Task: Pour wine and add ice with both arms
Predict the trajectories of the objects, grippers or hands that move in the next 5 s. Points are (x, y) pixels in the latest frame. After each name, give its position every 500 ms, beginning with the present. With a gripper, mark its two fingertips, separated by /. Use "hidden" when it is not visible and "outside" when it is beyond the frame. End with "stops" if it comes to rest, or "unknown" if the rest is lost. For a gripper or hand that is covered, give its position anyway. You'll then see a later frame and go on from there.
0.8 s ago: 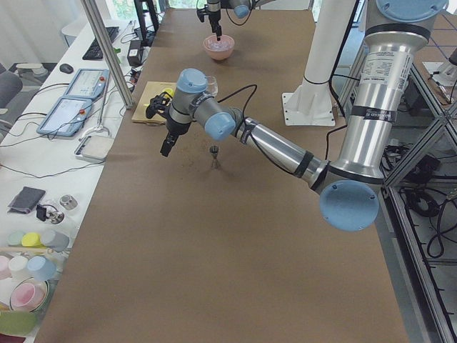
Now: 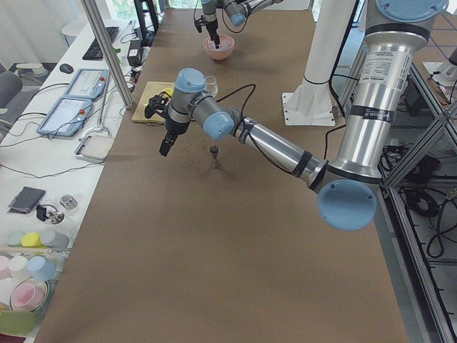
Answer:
clear ice cube: (217, 48) (217, 48) (217, 47) (212, 43) (208, 39) (204, 36) (205, 44) (210, 61) (210, 66) (209, 70) (209, 76)
robot's left gripper: (164, 155)/(174, 138) (164, 154)/(174, 137) (164, 153)/(174, 137) (164, 153)/(174, 137) (165, 155)/(175, 139) (160, 164)/(174, 150) (153, 181)/(170, 167) (153, 192)/(169, 177) (153, 197)/(168, 181) stops
robot's right gripper: (217, 50)/(212, 43) (217, 50)/(212, 44) (217, 51)/(213, 46) (213, 47)/(212, 45) (206, 39)/(205, 38) (201, 35)/(200, 34) (203, 44)/(202, 43) (207, 62)/(207, 61) (209, 72)/(208, 71) stops

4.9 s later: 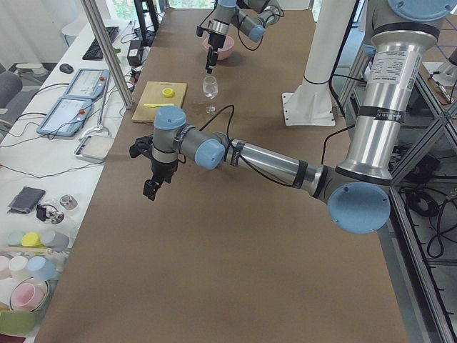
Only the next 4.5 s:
clear ice cube: (209, 74) (210, 84) (211, 94) stops
robot's left gripper: (152, 198)/(167, 183) (150, 199)/(165, 183) (147, 200)/(163, 183) (156, 212)/(171, 195) (162, 231)/(174, 210) (171, 237)/(181, 214) (190, 249)/(195, 223) (194, 244)/(197, 219) stops
robot's right gripper: (207, 74)/(206, 71) (205, 64)/(204, 62) (193, 33)/(195, 33) (190, 17)/(193, 16) (199, 13)/(198, 6) (210, 10)/(210, 4) (218, 9)/(219, 3) (222, 8)/(223, 2) stops

